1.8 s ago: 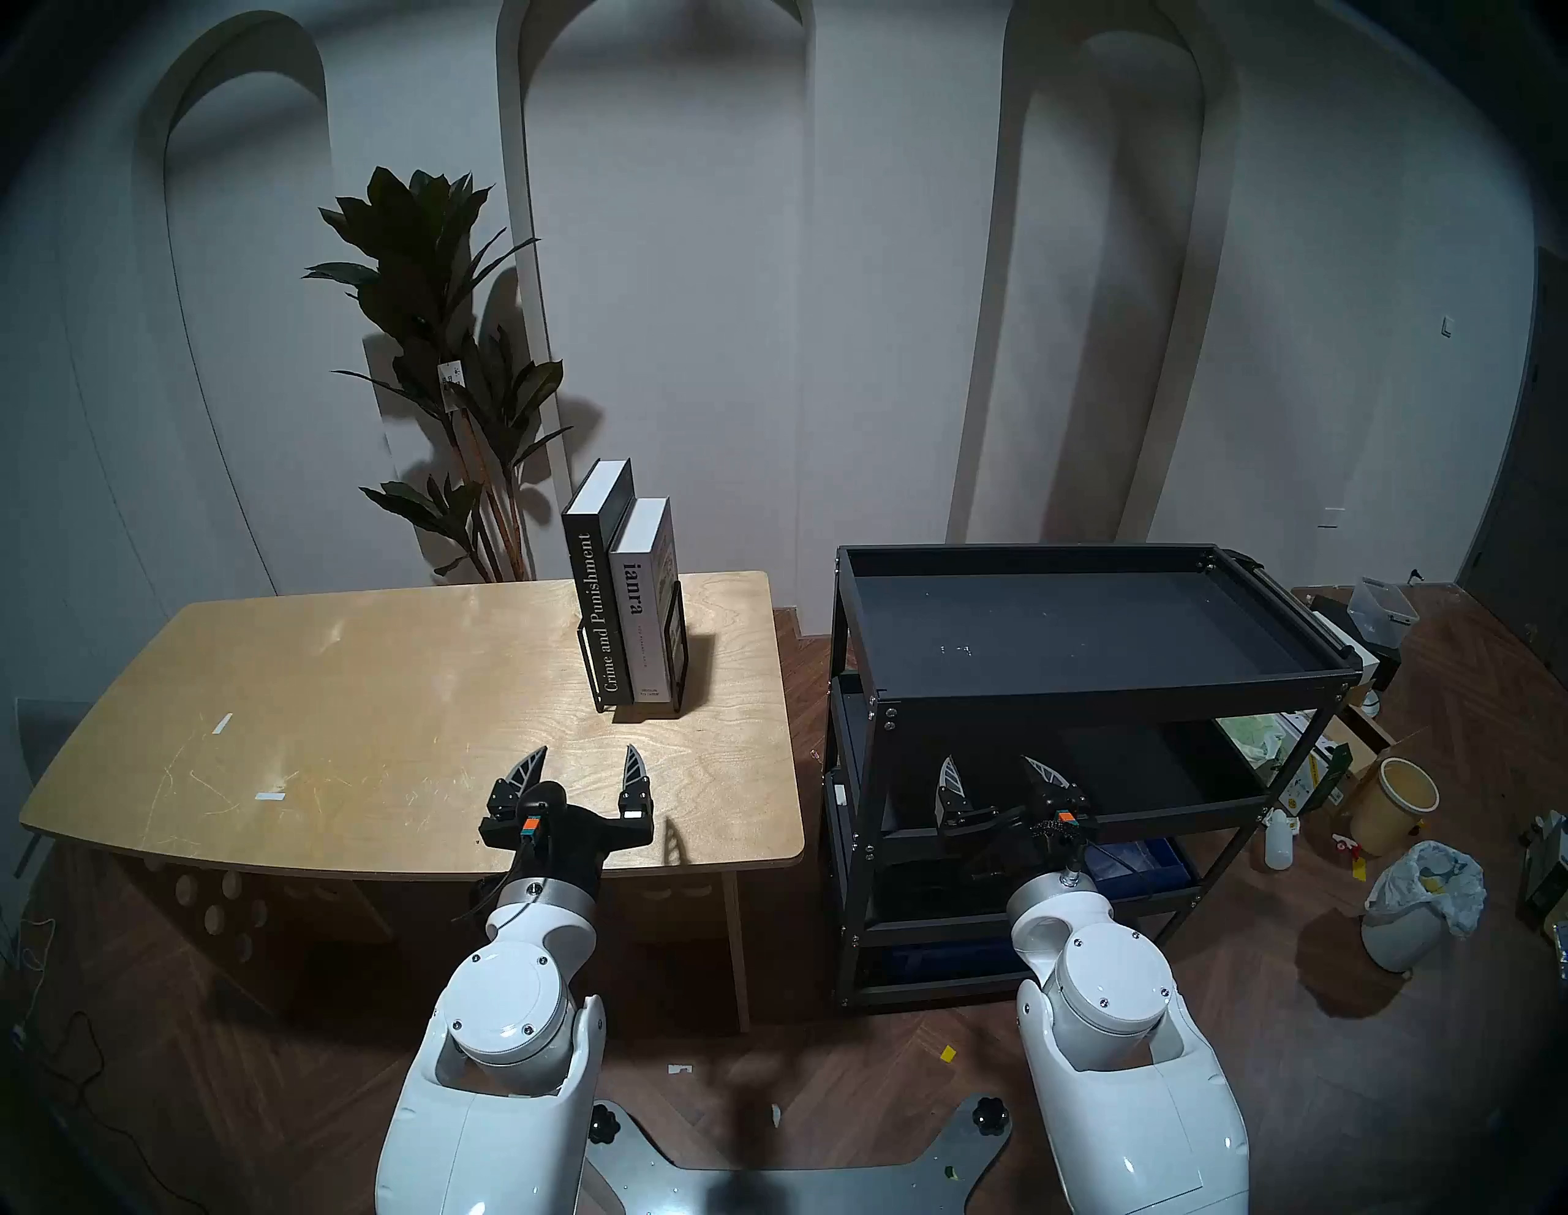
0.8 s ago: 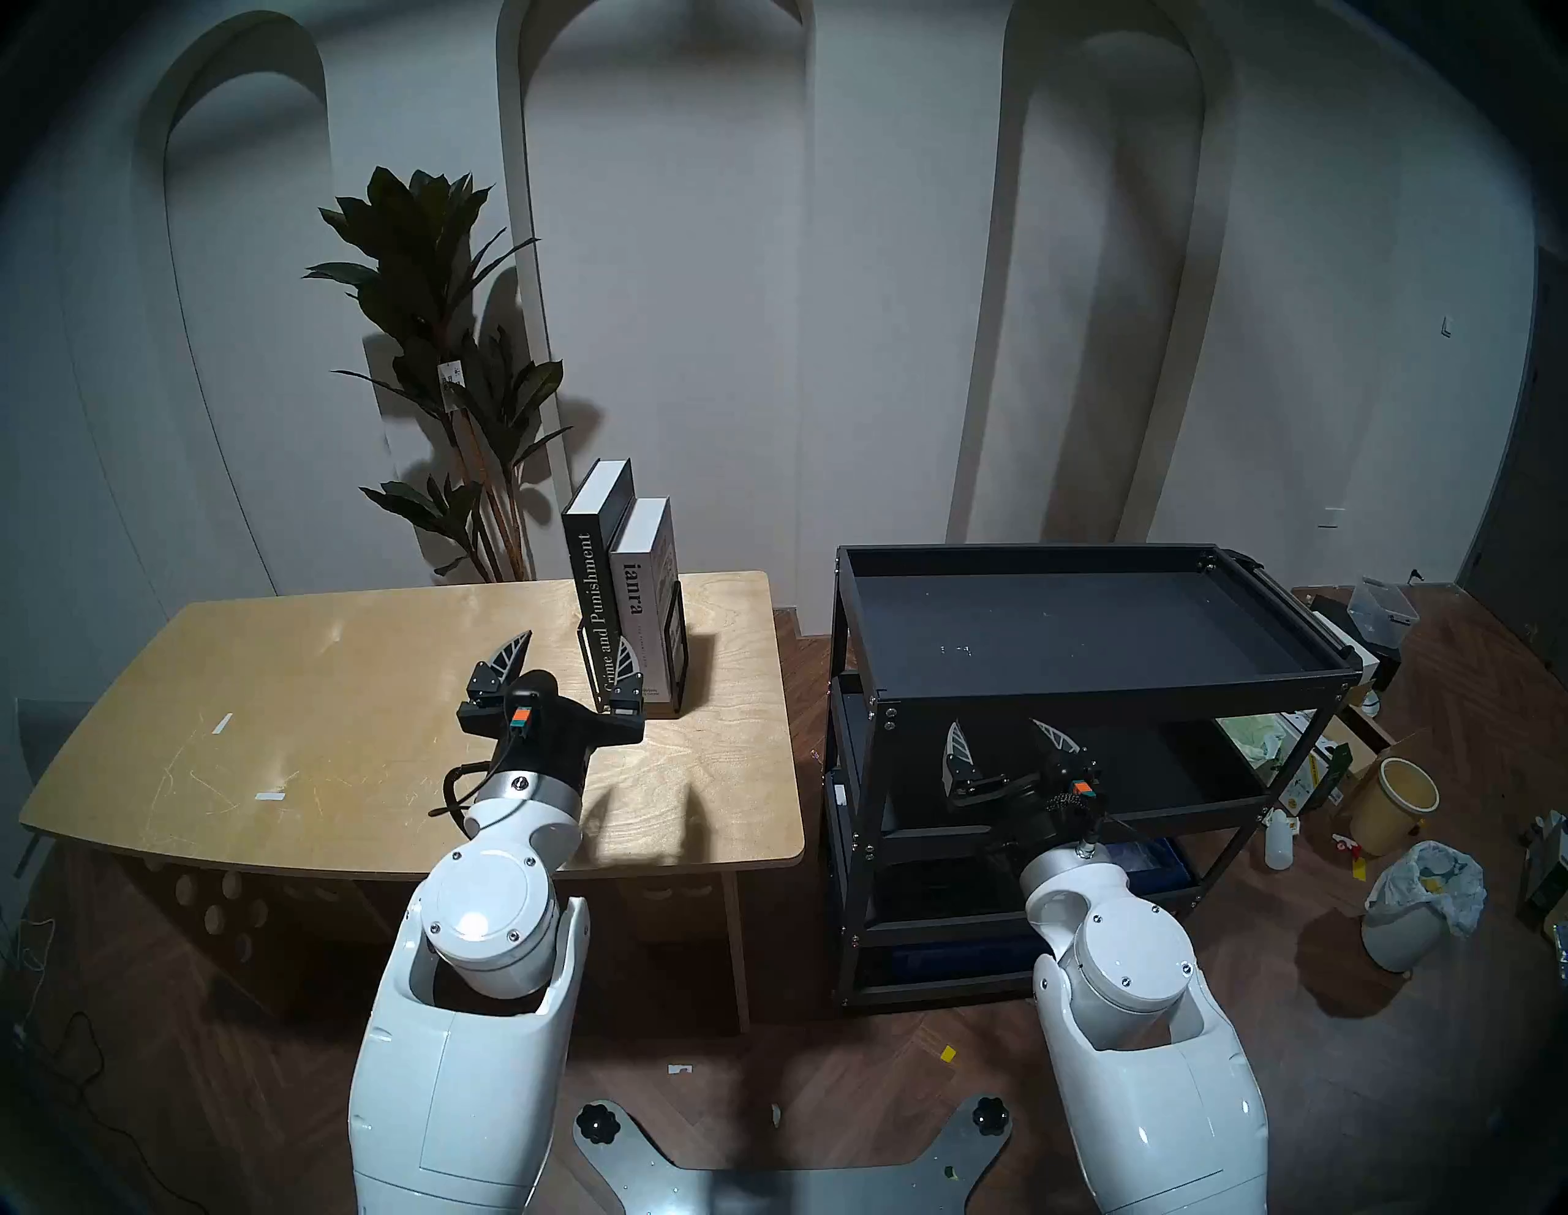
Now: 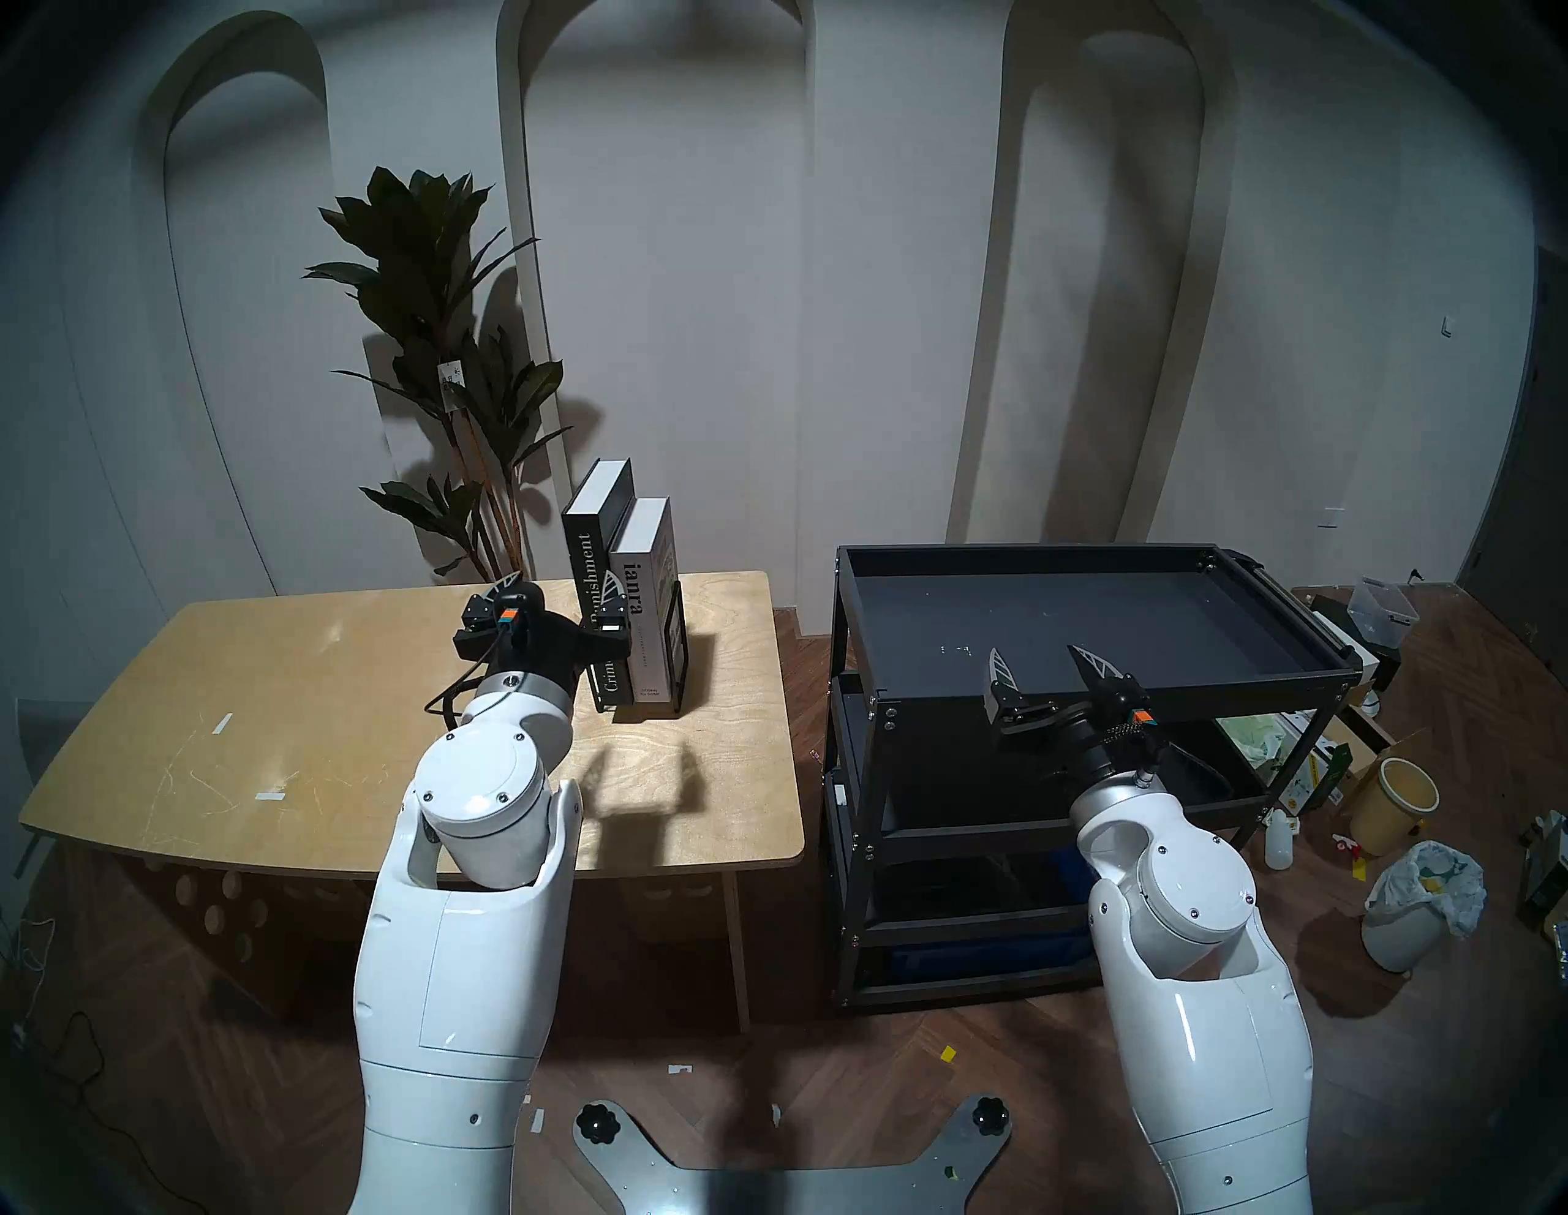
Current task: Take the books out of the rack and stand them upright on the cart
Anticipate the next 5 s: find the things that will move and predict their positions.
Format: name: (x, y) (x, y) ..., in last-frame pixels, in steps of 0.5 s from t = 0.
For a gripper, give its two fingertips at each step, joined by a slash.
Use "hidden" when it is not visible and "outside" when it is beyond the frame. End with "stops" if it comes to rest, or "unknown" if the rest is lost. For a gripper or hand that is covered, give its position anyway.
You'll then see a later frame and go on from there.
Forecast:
black book with red and white cover: (608, 581) (608, 581) (608, 581) (608, 581) (608, 581) (608, 581) (608, 581) (605, 581) (597, 569) (585, 524) hidden
robot's left gripper: (517, 576)/(598, 576) (524, 554)/(603, 555) (532, 547)/(608, 547) (527, 529)/(601, 529) (532, 518)/(604, 517) (539, 507)/(608, 504) (537, 505)/(604, 499) (546, 513)/(599, 507) (554, 507)/(586, 503) (540, 449)/(575, 446) (529, 377)/(567, 372)
robot's right gripper: (1057, 645)/(985, 649) (1055, 643)/(984, 648) (1058, 644)/(987, 648) (1069, 646)/(998, 648) (1072, 649)/(1001, 650) (1072, 654)/(999, 656) (1068, 658)/(994, 659) (1065, 658)/(991, 659) (1067, 659)/(993, 659) (1058, 660)/(985, 661) (1011, 646)/(937, 654)

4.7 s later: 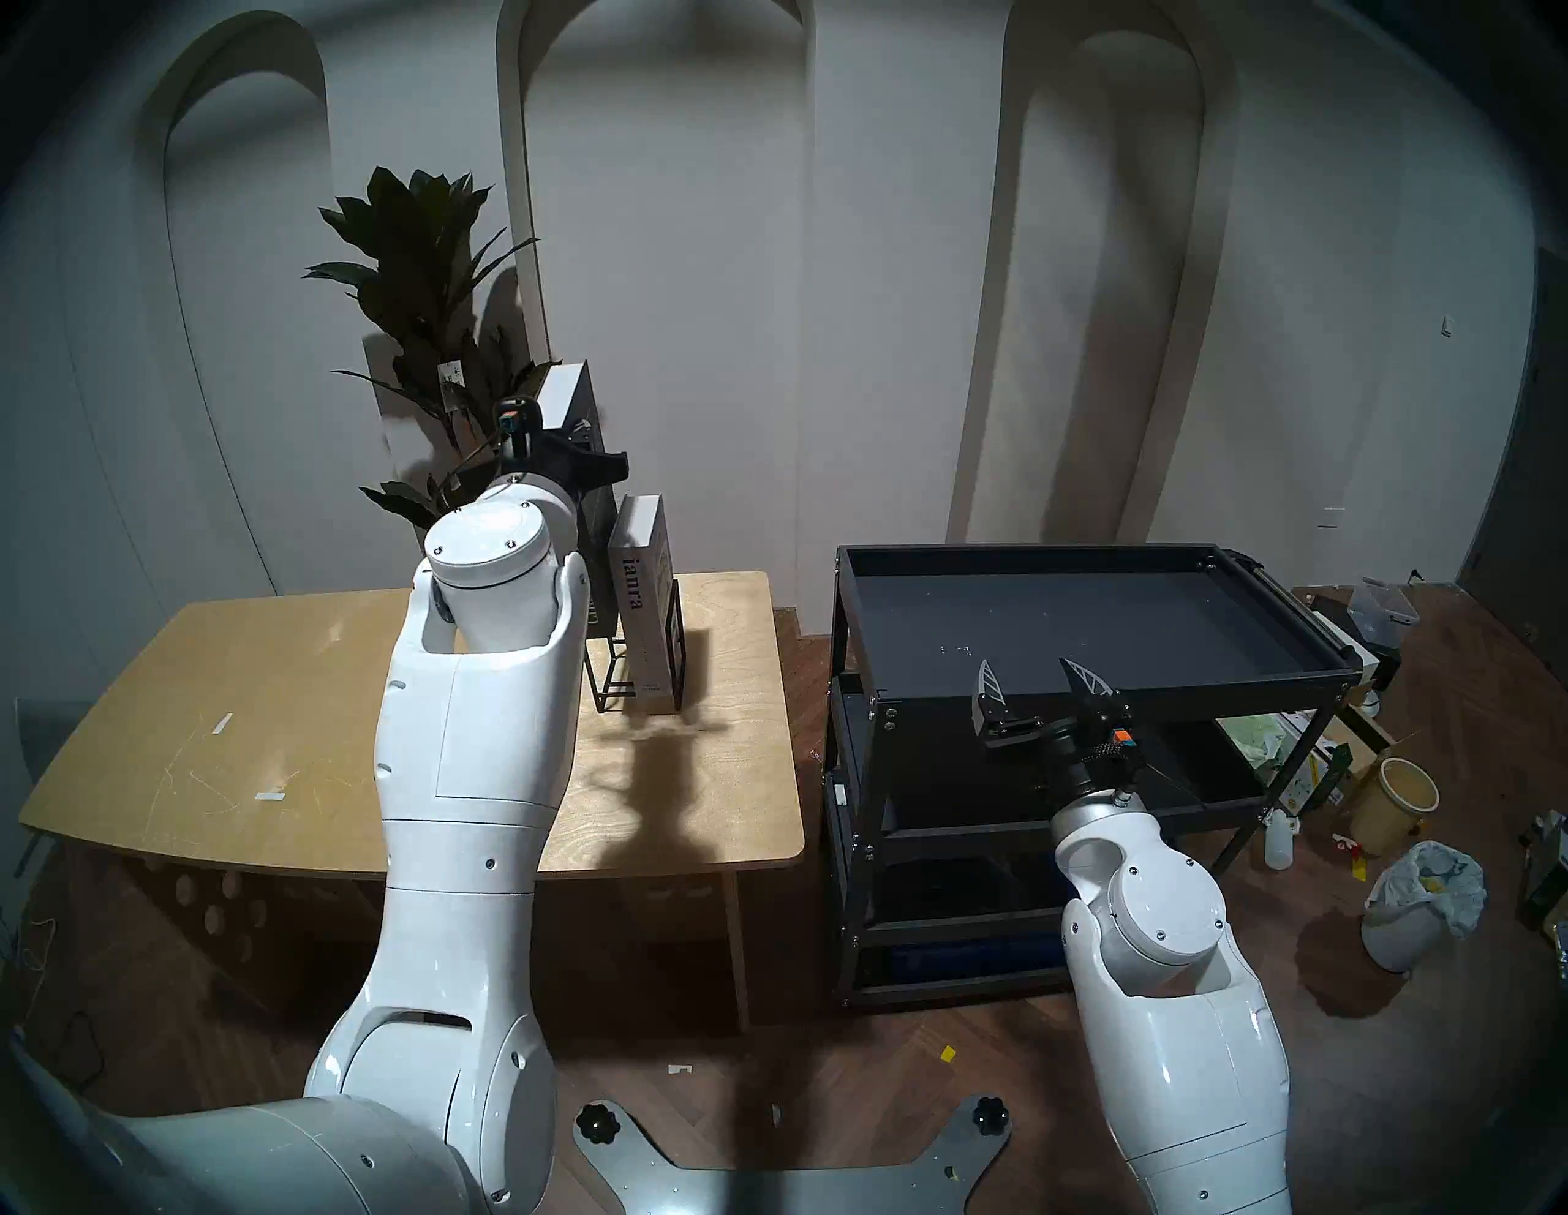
black book with red and white cover: (578, 500) hidden hidden hidden (786, 431) (801, 437) (823, 447) (847, 467) (845, 500) (855, 514) (858, 519)
light grey book: (644, 595) hidden hidden hidden (607, 601) stops
robot's left gripper: (532, 423)/(568, 420) (524, 326)/(564, 318) (519, 241)/(568, 233) (670, 277)/(721, 277) (782, 347)/(823, 357) (795, 337)/(834, 346) (821, 347)/(861, 352) (852, 370)/(891, 378) (851, 406)/(889, 416) (857, 422)/(895, 433) (862, 433)/(899, 446)
robot's right gripper: (1048, 658)/(975, 661) (970, 636)/(895, 650) (877, 637)/(801, 664) (814, 639)/(741, 669) (822, 623)/(744, 642) (861, 605)/(783, 600) (850, 578)/(773, 568) (853, 560)/(776, 550) (865, 550)/(788, 540) (885, 547)/(813, 528) (882, 545)/(815, 521)

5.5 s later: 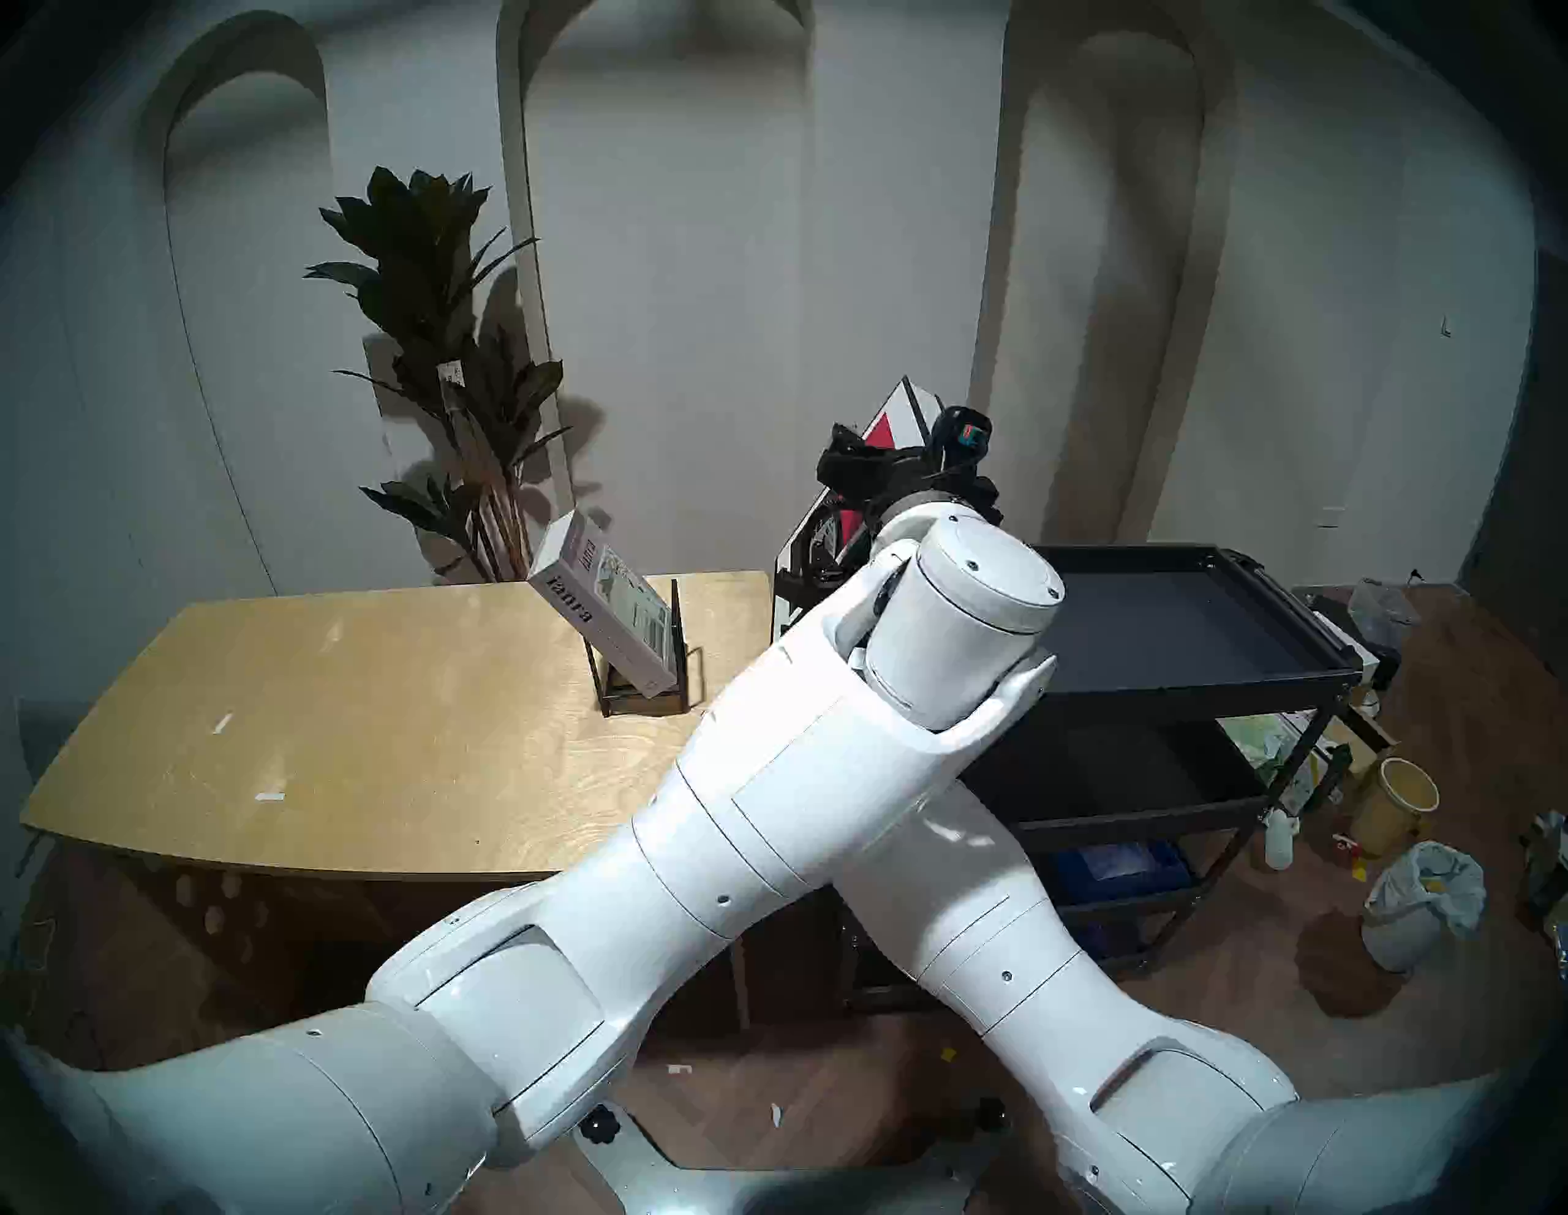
black book with red and white cover: (865, 522) (885, 527) (919, 500) (977, 468) (1019, 485) (1022, 519) (1015, 525) (1029, 541) (1037, 546) (1038, 544) (1031, 524)
robot's left gripper: (861, 432)/(920, 453) (902, 309)/(1000, 341) (702, 60)/(834, 68) (456, 159)/(566, 148) (375, 362)/(463, 347) (416, 458)/(495, 443) (441, 479)/(518, 468) (455, 493)/(531, 484) (468, 492)/(545, 486) stops
robot's right gripper: (861, 535)/(818, 518) (869, 536)/(832, 519) (912, 512)/(875, 496) (976, 465)/(938, 451) (1019, 473)/(981, 469) (1022, 510)/(987, 515) (1012, 517)/(980, 526) (1026, 537)/(997, 544) (1032, 546)/(1002, 551) (1036, 540)/(1005, 543) (1024, 529)/(994, 533)

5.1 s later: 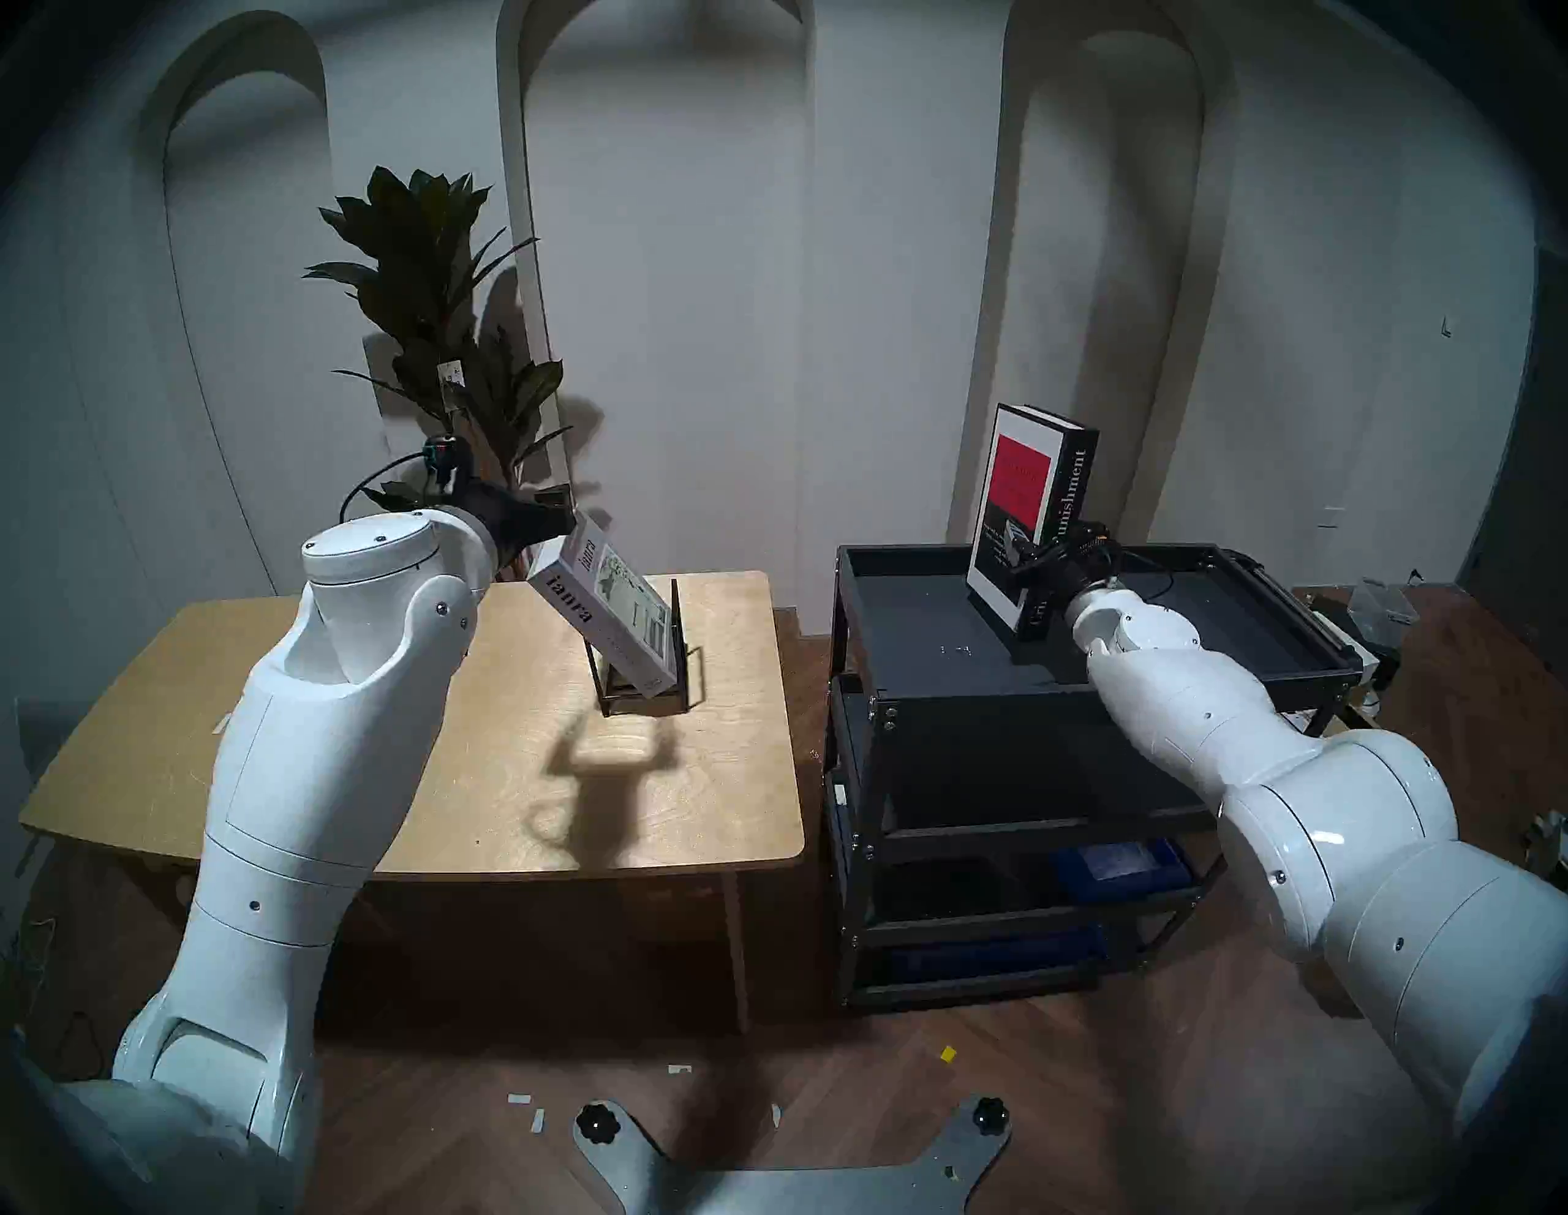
black book with red and white cover: (1029, 519) (1024, 534) (1027, 540) (1036, 547) (1045, 549) stops
robot's left gripper: (471, 497)/(548, 491) (476, 505)/(553, 498) (472, 512)/(549, 504) (471, 518)/(548, 510) (472, 523)/(550, 515) (491, 528)/(568, 522) (500, 526)/(577, 520) (500, 527)/(577, 520) (502, 533)/(577, 527) (500, 535)/(575, 530) (493, 516)/(572, 516)
robot's right gripper: (1025, 518)/(995, 523) (1020, 529)/(991, 535) (1021, 538)/(991, 544) (1032, 551)/(1000, 556) (1038, 568)/(1005, 574) (1052, 586)/(1002, 593) (1054, 572)/(1000, 581) (1067, 545)/(1011, 555) (1090, 518)/(1030, 525) (1112, 538)/(1049, 542) (1126, 575)/(1061, 575)

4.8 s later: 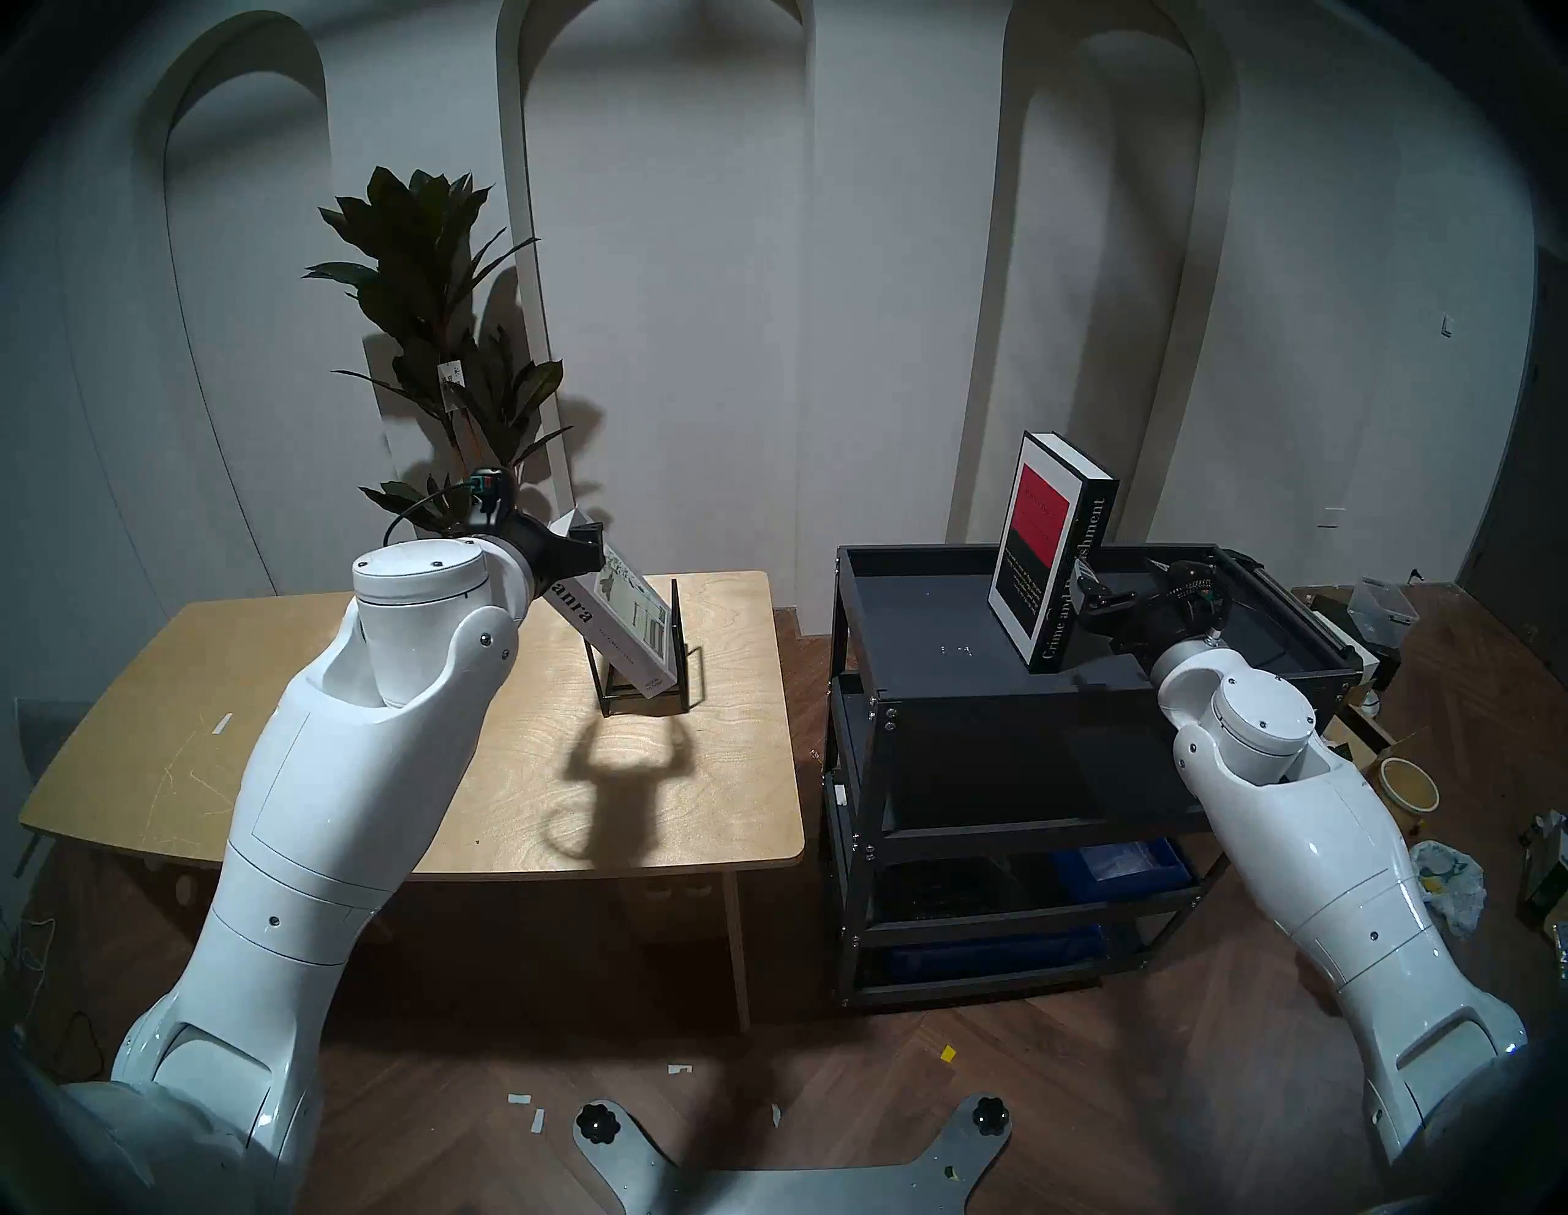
light grey book: (605, 603) (605, 603) (605, 603) (605, 603) (605, 603) (605, 603) (605, 603) (605, 603) (607, 601) (607, 591) (609, 553)
robot's left gripper: (501, 530)/(577, 530) (475, 514)/(557, 510) (480, 612)/(552, 584) (501, 650)/(558, 608) (515, 621)/(566, 581) (517, 604)/(570, 566) (522, 589)/(575, 553) (530, 589)/(584, 555) (521, 568)/(575, 534) (530, 556)/(558, 537) (526, 514)/(555, 496)
robot's right gripper: (1131, 555)/(1066, 556) (1117, 617)/(1053, 617) (1115, 654)/(1048, 652) (1142, 669)/(1069, 664) (1154, 689)/(1078, 684) (1157, 697)/(1080, 691) (1156, 700)/(1078, 694) (1159, 711)/(1081, 705) (1163, 716)/(1084, 709) (1165, 720)/(1086, 712) (1127, 709)/(1048, 708)

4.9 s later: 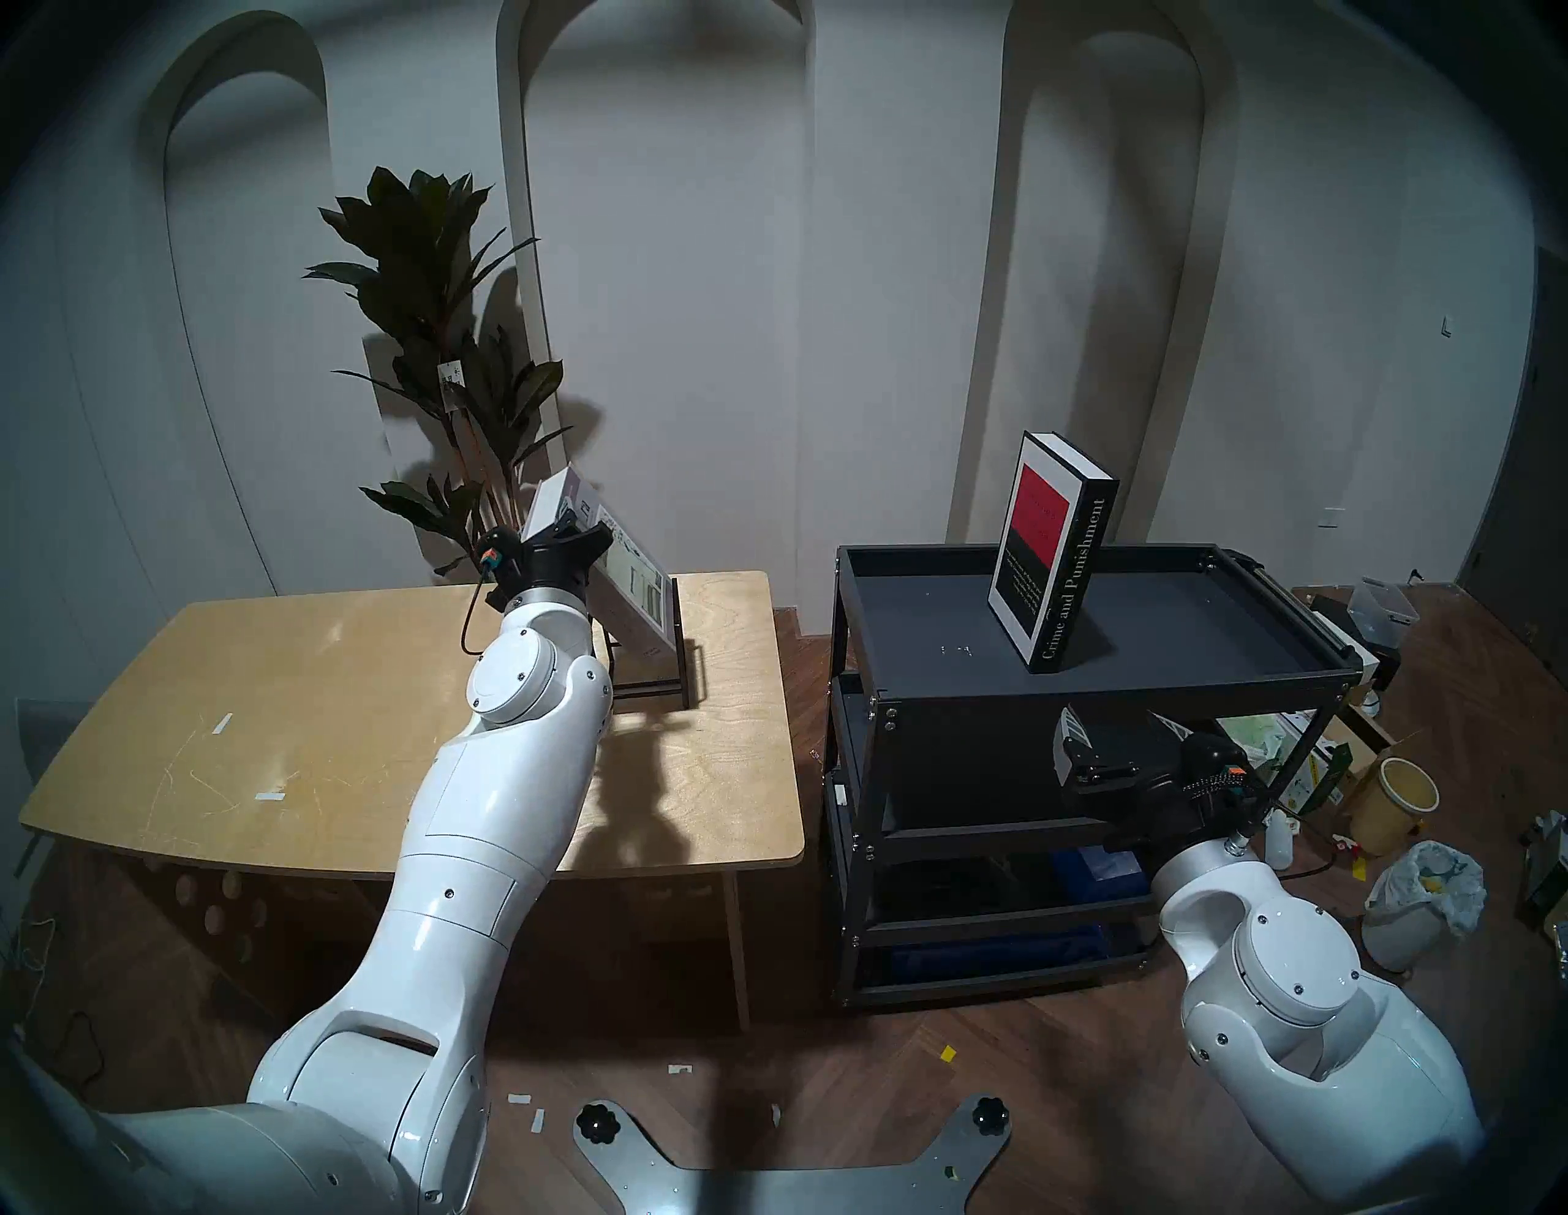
light grey book: (603, 566) (632, 502) (665, 497) (697, 492) (730, 487) (736, 494) (737, 503) (731, 515) (749, 520) (767, 525) (783, 527)
robot's left gripper: (525, 526)/(554, 507) (548, 457)/(581, 439) (592, 410)/(631, 393) (635, 404)/(677, 392) (679, 406)/(724, 396) (703, 413)/(749, 404) (702, 413)/(747, 405) (690, 428)/(733, 419) (716, 437)/(758, 427) (736, 441)/(778, 437) (764, 444)/(807, 447)
robot's right gripper: (1138, 713)/(1060, 709) (1052, 688)/(971, 705) (972, 687)/(895, 722) (904, 668)/(829, 709) (830, 643)/(757, 687) (786, 617)/(718, 659) (775, 585)/(710, 621) (787, 550)/(717, 573) (803, 537)/(729, 544) stops

